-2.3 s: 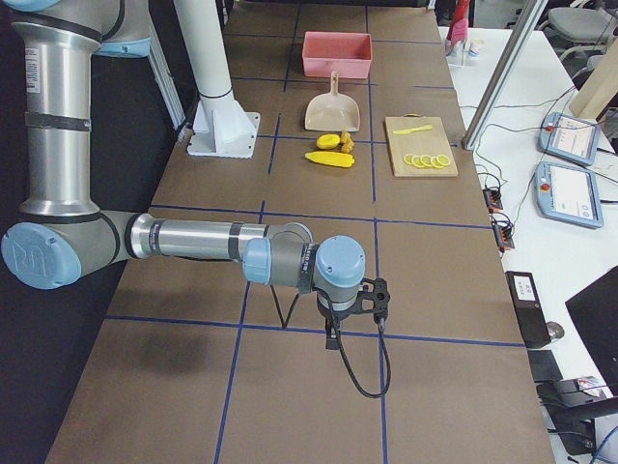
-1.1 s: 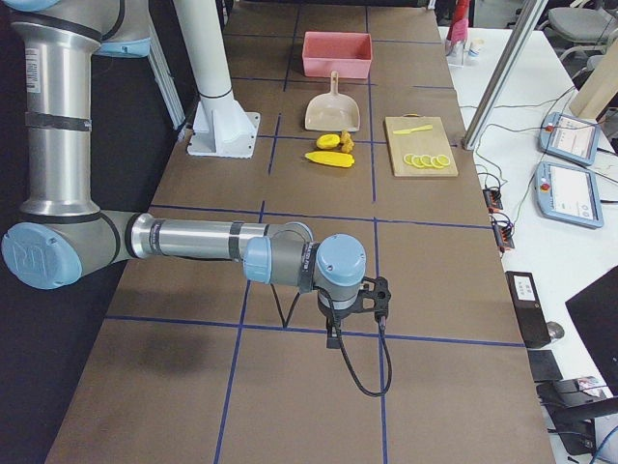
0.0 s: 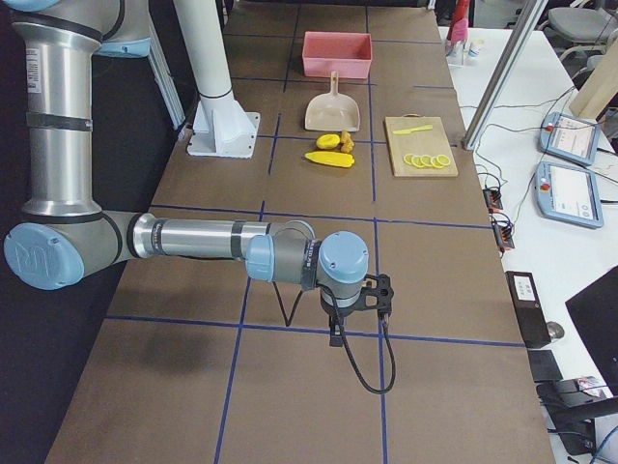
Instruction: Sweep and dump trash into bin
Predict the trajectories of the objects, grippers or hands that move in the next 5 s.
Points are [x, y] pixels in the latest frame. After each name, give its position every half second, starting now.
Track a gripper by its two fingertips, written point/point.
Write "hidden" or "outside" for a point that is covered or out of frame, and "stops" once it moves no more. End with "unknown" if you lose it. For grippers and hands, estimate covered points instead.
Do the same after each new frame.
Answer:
beige hand brush: hidden hidden hidden hidden [314, 253] [314, 253] [314, 253] [314, 253] [314, 253] [316, 247] [323, 234]
robot's left gripper: outside outside/[356, 0] [365, 6]/[350, 12] [360, 30]/[343, 33] [359, 38]/[340, 40] [360, 40]/[341, 42] stops
robot's right gripper: [337, 301]/[336, 337] [337, 301]/[336, 337] [346, 291]/[346, 327] [340, 266]/[339, 301] [335, 233]/[331, 262] [317, 228]/[311, 253] [302, 230]/[297, 254] [293, 237]/[287, 260] [291, 240]/[287, 260] [289, 244]/[288, 250] [297, 224]/[295, 231]

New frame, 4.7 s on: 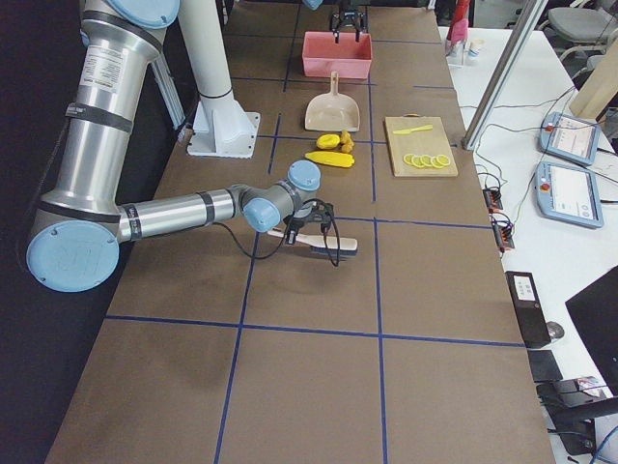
beige hand brush: [318, 244] [326, 228] [334, 213] [339, 202] [340, 198] [340, 198] [340, 197] [339, 192] [337, 186] [334, 179] [329, 166]
robot's left gripper: [359, 42]/[340, 44] [354, 49]/[334, 49] [339, 71]/[319, 69] [340, 78]/[321, 77] [344, 84]/[325, 82] [345, 88]/[328, 86] [343, 90]/[328, 88] [341, 91]/[333, 90] stops
robot's right gripper: [292, 235]/[290, 242] [300, 219]/[299, 226] [312, 205]/[311, 212] [313, 197]/[312, 204] [313, 194]/[312, 201] [313, 193]/[312, 200] [313, 193]/[312, 200] [313, 193]/[313, 200] [312, 191]/[312, 198] [309, 176]/[309, 181] [302, 162]/[302, 167]

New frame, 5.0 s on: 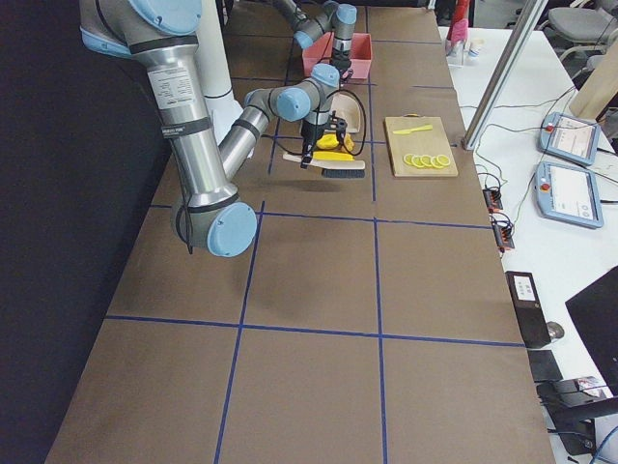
beige hand brush: [329, 166] [325, 163] [321, 162] [318, 165] [315, 168] [314, 169] [316, 164] [318, 151] [320, 138] [322, 128] [324, 123]
yellow corn cob: [330, 159] [330, 159] [330, 159] [330, 159] [330, 159] [330, 158] [331, 154] [332, 144] [333, 133] [333, 127] [333, 125]
yellow lemon-shaped toy: [328, 141] [328, 141] [328, 141] [328, 141] [328, 141] [328, 141] [328, 139] [329, 131] [330, 122] [330, 116] [328, 113]
brown ginger root: [347, 142] [347, 142] [347, 142] [347, 142] [347, 142] [347, 142] [347, 140] [348, 132] [348, 124] [348, 118] [347, 115]
robot's right gripper: [302, 162]/[302, 167] [295, 160]/[295, 165] [299, 161]/[300, 165] [298, 163]/[298, 167] [292, 166]/[292, 169] [288, 167]/[288, 171] [292, 164]/[291, 167] [294, 151]/[293, 155] [297, 137]/[297, 141] [300, 123]/[300, 127] [303, 117]/[303, 120]

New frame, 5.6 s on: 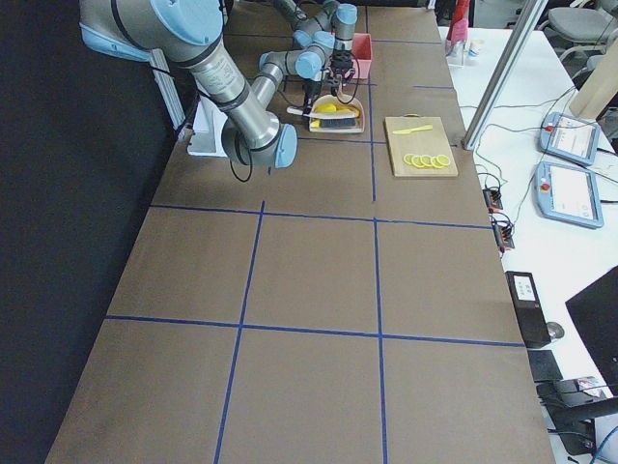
beige hand brush: [325, 117] [329, 115] [333, 112] [336, 112] [338, 111] [340, 111] [337, 119] [335, 130] [330, 145] [332, 155] [333, 164]
beige dustpan: [337, 109] [337, 109] [337, 109] [334, 111] [331, 113] [328, 113] [324, 112] [323, 109] [336, 92] [347, 60] [356, 28]
yellow corn cob: [332, 123] [332, 123] [331, 123] [328, 124] [325, 125] [322, 126] [318, 125] [317, 121] [330, 102] [342, 69] [354, 37]
yellow lemon-shaped toy: [326, 109] [325, 111] [324, 113] [322, 114] [320, 116] [318, 115] [316, 112] [317, 109] [330, 92] [337, 61] [344, 29]
brown ginger root: [346, 111] hidden hidden hidden hidden hidden hidden [335, 112] [348, 95] [357, 63] [365, 32]
robot's left gripper: [343, 90]/[336, 90] [343, 90]/[336, 90] [343, 90]/[336, 90] [343, 91]/[336, 90] [341, 93]/[334, 92] [336, 93]/[329, 92] [333, 93]/[326, 92] [331, 91]/[325, 90] [339, 79]/[332, 77] [349, 45]/[342, 44] [356, 14]/[348, 13]
robot's right gripper: [304, 114]/[304, 118] [306, 109]/[306, 113] [312, 109]/[312, 113] [315, 108]/[315, 112] [316, 109]/[316, 113] [317, 105]/[317, 109] [313, 114]/[312, 119] [310, 129]/[309, 133] [302, 145]/[301, 150] [305, 160]/[305, 166] [306, 165]/[306, 170]

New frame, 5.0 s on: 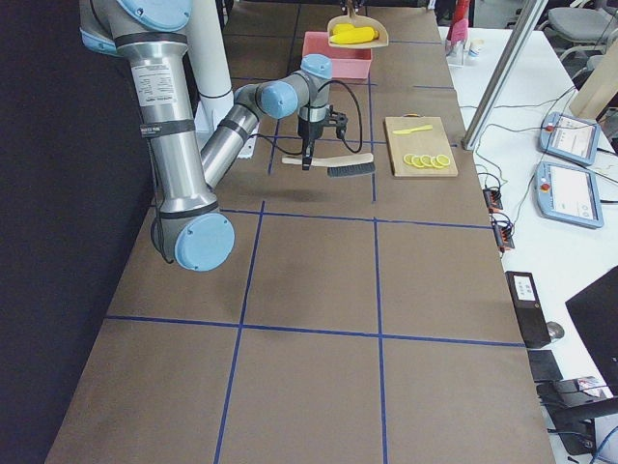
beige hand brush: [333, 164] [334, 164] [334, 164] [334, 164] [334, 164] [334, 166] [333, 169] [332, 172] [331, 174] [328, 186] [324, 209]
beige dustpan: [356, 28] [359, 14] [359, 4] [355, 6] [351, 9] [347, 8] [343, 5] [341, 3] [345, 2] [346, 8] [346, 21]
yellow corn cob: [353, 38] [356, 22] [357, 11] [353, 12] [350, 14] [348, 23] [350, 41] [352, 57] [353, 59] [354, 60] hidden
yellow lemon-shaped toy: [344, 30] [345, 14] [346, 4] [342, 7] [338, 10] [334, 19] [330, 36] [326, 50] [326, 54] [325, 56] hidden
brown ginger root: [365, 32] hidden hidden hidden hidden hidden hidden [339, 51] [339, 56] [339, 59] hidden
robot's left gripper: [356, 14]/[348, 14] outside outside outside outside outside outside outside outside outside outside
robot's right gripper: [306, 165]/[306, 170] [307, 165]/[306, 170] [307, 165]/[306, 170] [306, 165]/[306, 170] [306, 165]/[306, 170] [306, 166]/[306, 171] [304, 170]/[304, 175] [304, 171]/[304, 176] [304, 171]/[304, 176] [302, 180]/[302, 185] [299, 198]/[299, 204]

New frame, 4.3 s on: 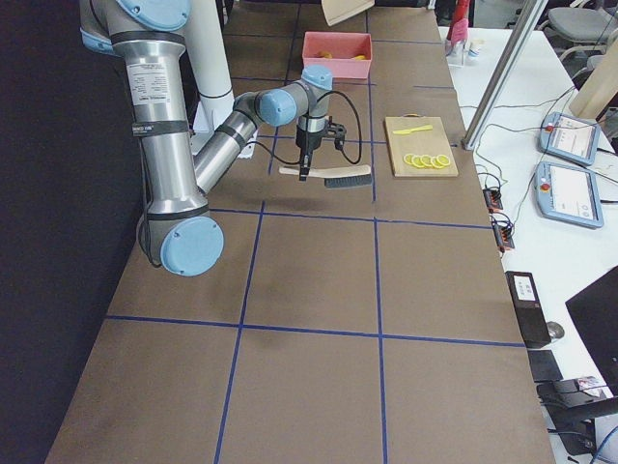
beige hand brush: [330, 175] [326, 198] [322, 221] [318, 243] [315, 255] [311, 259] [307, 261] stops
beige dustpan: [347, 2] [346, 15] [346, 28] [345, 43] [343, 65] [342, 74] [340, 79] [338, 85] [332, 94] [326, 103] [325, 107]
robot's left gripper: outside outside outside [342, 24]/[335, 25] [342, 45]/[335, 46] [342, 51]/[334, 52] [341, 58]/[334, 58] [339, 62]/[331, 62] [333, 71]/[326, 71] [334, 87]/[327, 86] [332, 93]/[325, 92]
robot's right gripper: [303, 174]/[302, 179] [301, 187]/[301, 193] [295, 220]/[295, 227] [289, 241]/[288, 247] [287, 250]/[286, 256] [284, 252]/[282, 259] [283, 256]/[281, 264] [286, 248]/[280, 269] [289, 244]/[282, 267] [296, 234]/[289, 258] [300, 232]/[293, 256]

